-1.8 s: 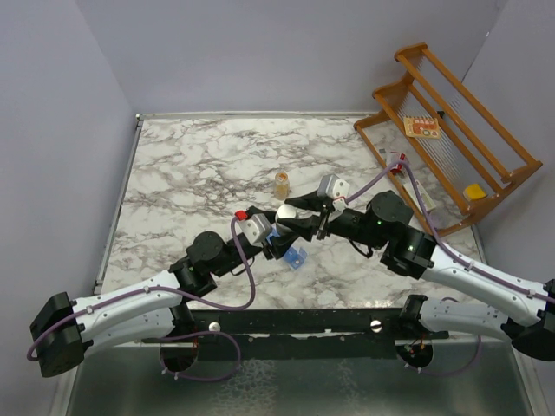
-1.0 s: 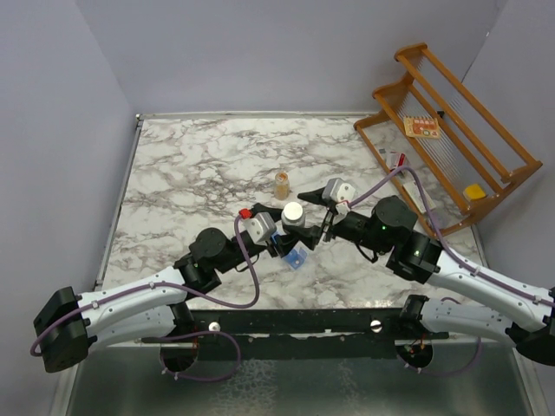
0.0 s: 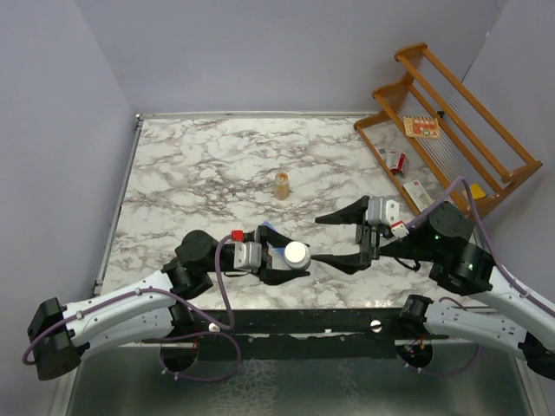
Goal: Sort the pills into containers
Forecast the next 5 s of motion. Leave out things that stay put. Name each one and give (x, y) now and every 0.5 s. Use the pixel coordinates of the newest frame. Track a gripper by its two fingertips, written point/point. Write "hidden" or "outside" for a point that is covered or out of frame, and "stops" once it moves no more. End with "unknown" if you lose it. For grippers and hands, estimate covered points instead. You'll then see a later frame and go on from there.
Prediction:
white-capped pill bottle: (297, 256) (301, 263) (303, 266) (302, 267) (302, 267) (301, 264) (299, 256) (295, 245) (291, 238) (290, 226) (285, 215)
robot's left gripper: (310, 248)/(310, 271) (315, 262)/(312, 284) (315, 264)/(312, 285) (315, 265)/(312, 286) (315, 265)/(312, 286) (314, 261)/(312, 283) (308, 249)/(309, 271) (303, 238)/(307, 258) (297, 231)/(304, 249) (294, 220)/(304, 237) (288, 209)/(300, 223)
robot's right gripper: (312, 255)/(314, 220) (312, 276)/(306, 243) (305, 280)/(297, 252) (301, 281)/(293, 250) (298, 278)/(291, 252) (296, 274)/(292, 256) (293, 263)/(290, 245) (287, 251)/(286, 233) (284, 241)/(285, 224) (280, 228)/(284, 212) (276, 213)/(283, 198)

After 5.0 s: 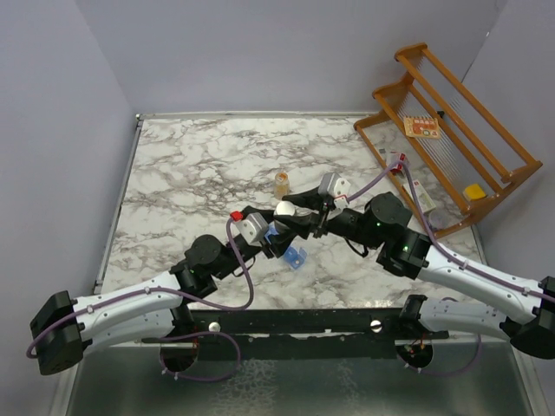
white-capped pill bottle: (285, 215) (285, 209) (276, 205) (285, 239) (295, 267) (295, 267) (295, 267) (294, 264) (293, 255) (287, 239) (282, 226)
robot's left gripper: (288, 209)/(300, 223) (288, 204)/(301, 218) (279, 199)/(293, 211) (295, 233)/(301, 253) (307, 262)/(306, 283) (308, 262)/(306, 284) (308, 262)/(306, 284) (306, 258)/(306, 280) (303, 247)/(305, 268) (296, 232)/(303, 251) (289, 221)/(299, 239)
robot's right gripper: (276, 213)/(283, 198) (281, 211)/(289, 195) (282, 218)/(301, 186) (315, 252)/(319, 213) (305, 274)/(300, 247) (302, 281)/(295, 253) (301, 280)/(294, 253) (297, 270)/(294, 251) (292, 258)/(291, 241) (286, 243)/(288, 227) (282, 230)/(285, 215)

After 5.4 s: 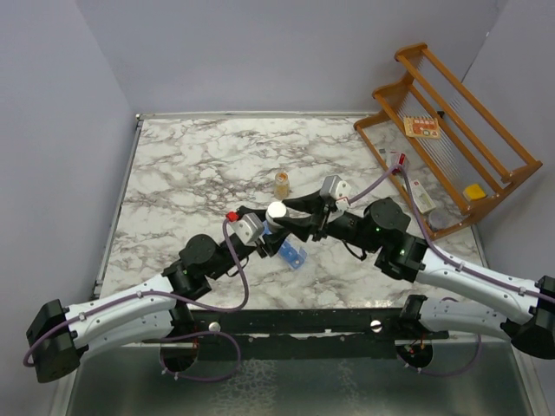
white-capped pill bottle: (277, 216) (276, 207) (276, 203) (278, 205) (287, 231) (293, 250) (296, 259) (299, 268) stops
robot's left gripper: (282, 210)/(294, 225) (277, 201)/(291, 213) (275, 198)/(290, 210) (280, 199)/(294, 211) (283, 202)/(296, 217) (306, 255)/(307, 276) (311, 266)/(308, 287) stops
robot's right gripper: (275, 216)/(281, 202) (274, 204)/(282, 193) (270, 204)/(284, 189) (276, 208)/(301, 181) (309, 228)/(327, 191) (319, 269)/(321, 228) (306, 282)/(301, 251) (301, 282)/(296, 256) (301, 282)/(295, 256) (300, 281)/(295, 256) (298, 277)/(295, 257)

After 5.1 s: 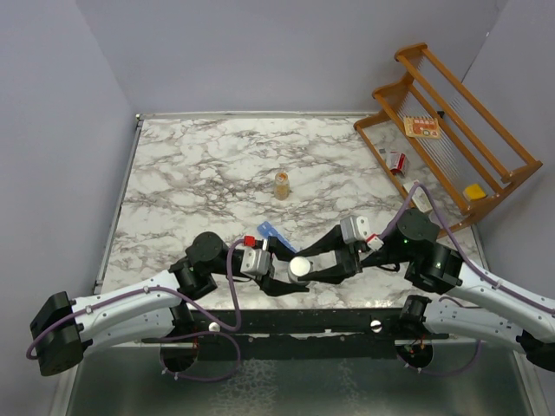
white-capped pill bottle: (300, 270) (299, 261) (295, 245) (290, 231) (284, 216) (287, 213) (289, 211) (291, 226) (301, 268) (304, 272) (305, 271)
robot's left gripper: (313, 265)/(310, 286) (311, 255)/(311, 276) (303, 239)/(308, 258) (295, 225)/(303, 242) (288, 210)/(299, 225) (289, 204)/(302, 218) (292, 203)/(304, 218) (300, 220)/(308, 239) (315, 265)/(312, 287) stops
robot's right gripper: (298, 275)/(295, 258) (295, 267)/(293, 249) (290, 250)/(291, 233) (284, 234)/(288, 219) (276, 218)/(283, 204) (274, 214)/(294, 185) (283, 225)/(302, 192) (313, 250)/(320, 216) (313, 269)/(311, 241) (302, 280)/(297, 253) (302, 280)/(297, 257)

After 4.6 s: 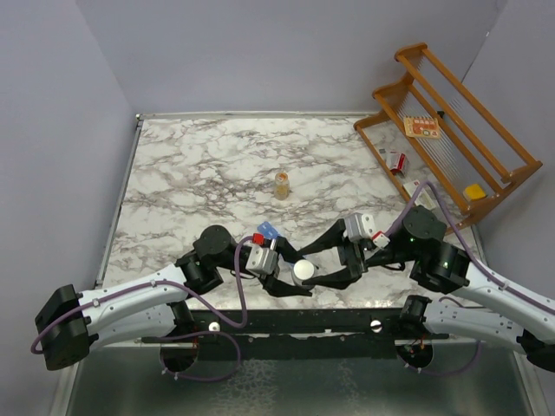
white-capped pill bottle: (304, 272) (305, 271) (304, 268) (302, 253) (296, 239) (291, 225) (288, 215) (288, 209) (287, 206) (289, 214) (293, 237)
robot's left gripper: (319, 271)/(313, 292) (319, 268)/(314, 289) (318, 263)/(315, 284) (312, 247)/(314, 268) (304, 231)/(310, 250) (293, 217)/(303, 232) (290, 209)/(302, 223) (287, 203)/(301, 216) (288, 199)/(302, 212) (288, 196)/(302, 209) (305, 245)/(307, 266)
robot's right gripper: (302, 281)/(297, 254) (301, 279)/(296, 258) (299, 275)/(295, 256) (294, 259)/(294, 241) (286, 242)/(289, 225) (279, 223)/(285, 208) (279, 213)/(287, 199) (277, 208)/(286, 195) (279, 210)/(295, 190) (296, 220)/(311, 196) (317, 257)/(321, 226)

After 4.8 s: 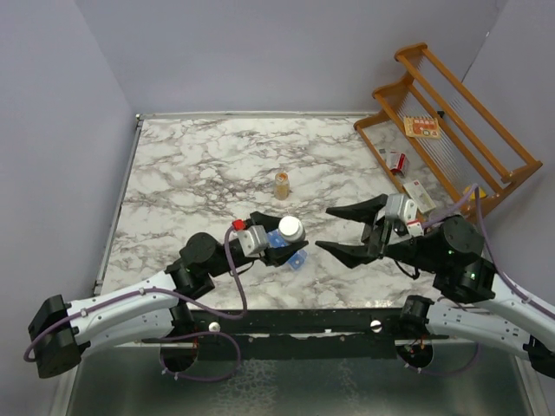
white-capped pill bottle: (291, 230) (295, 249) (299, 267) (300, 271) (300, 268) (297, 255) (292, 241) (288, 229) (287, 224) stops
robot's left gripper: (300, 222)/(308, 241) (311, 263)/(309, 284) (315, 268)/(311, 289) (315, 268)/(311, 290) (314, 264)/(311, 286) (307, 249)/(310, 269) (299, 235)/(306, 253) (289, 218)/(300, 234) stops
robot's right gripper: (315, 240)/(324, 210) (311, 270)/(310, 244) (302, 281)/(297, 256) (298, 281)/(293, 257) (296, 277)/(292, 258) (290, 262)/(290, 244) (285, 247)/(287, 230) (276, 230)/(282, 215) (279, 227)/(285, 212) stops

